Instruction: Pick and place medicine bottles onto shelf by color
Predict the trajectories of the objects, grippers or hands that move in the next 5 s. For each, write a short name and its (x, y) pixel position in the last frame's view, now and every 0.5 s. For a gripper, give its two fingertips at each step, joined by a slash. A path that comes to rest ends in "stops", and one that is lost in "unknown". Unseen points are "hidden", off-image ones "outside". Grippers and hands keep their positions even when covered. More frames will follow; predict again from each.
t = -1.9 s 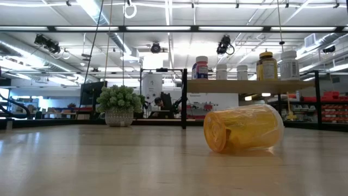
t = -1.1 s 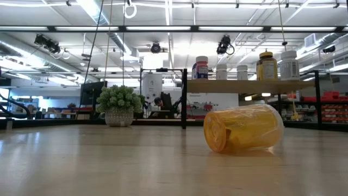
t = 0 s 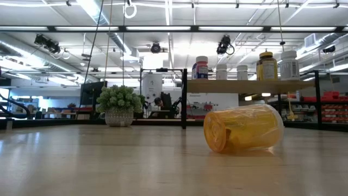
amber pill bottle: hidden hidden hidden hidden hidden hidden (305, 50) (282, 48) (263, 52) (257, 58) (256, 64)
robot's right gripper: outside outside outside outside outside outside (304, 49)/(309, 49) (274, 47)/(281, 50) (255, 49)/(263, 50) (248, 54)/(256, 56) (246, 61)/(254, 62)

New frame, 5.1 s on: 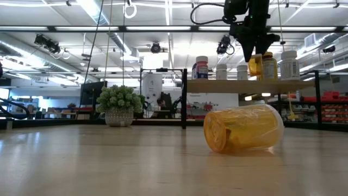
robot's right gripper: (247, 61)/(256, 62) (247, 62)/(257, 64) (248, 62)/(257, 65) (248, 61)/(256, 65) (251, 66)/(259, 69) (249, 66)/(257, 69) (249, 62)/(261, 66) (249, 48)/(262, 53) (251, 36)/(268, 41) (249, 18)/(263, 28) (275, 45)/(287, 49)

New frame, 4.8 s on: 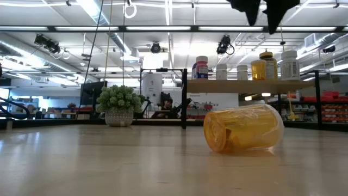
robot's left gripper: outside outside outside outside outside outside outside outside outside (193, 23)/outside (210, 90)/(226, 63)
robot's right gripper: (251, 29)/(270, 36) (305, 49)/(318, 51) (293, 55)/(308, 56) (290, 61)/(305, 61) (288, 63)/(302, 62) (285, 62)/(299, 61) (283, 62)/(297, 62) (277, 47)/(290, 49) (284, 25)/(296, 33) outside/(327, 13) outside

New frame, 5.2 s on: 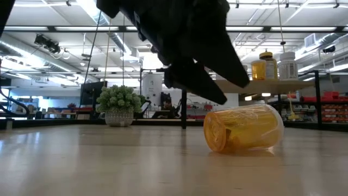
robot's left gripper: (219, 100)/(238, 82) (226, 116)/(247, 100) (221, 131)/(239, 122) (231, 112)/(249, 97) outside outside outside outside outside outside outside

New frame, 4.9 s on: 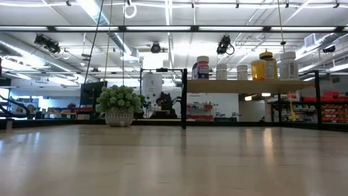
amber pill bottle: hidden (243, 13) (233, 43) (231, 56) (230, 64) (229, 65) (228, 69) stops
robot's right gripper: outside (243, 2)/(244, 17) (230, 35)/(234, 41) (227, 49)/(233, 52) (225, 57)/(232, 59) (224, 58)/(232, 60) (224, 62)/(231, 64) (225, 65)/(232, 67) (225, 66)/(234, 68) (221, 48)/(231, 52) (217, 25)/(225, 33)

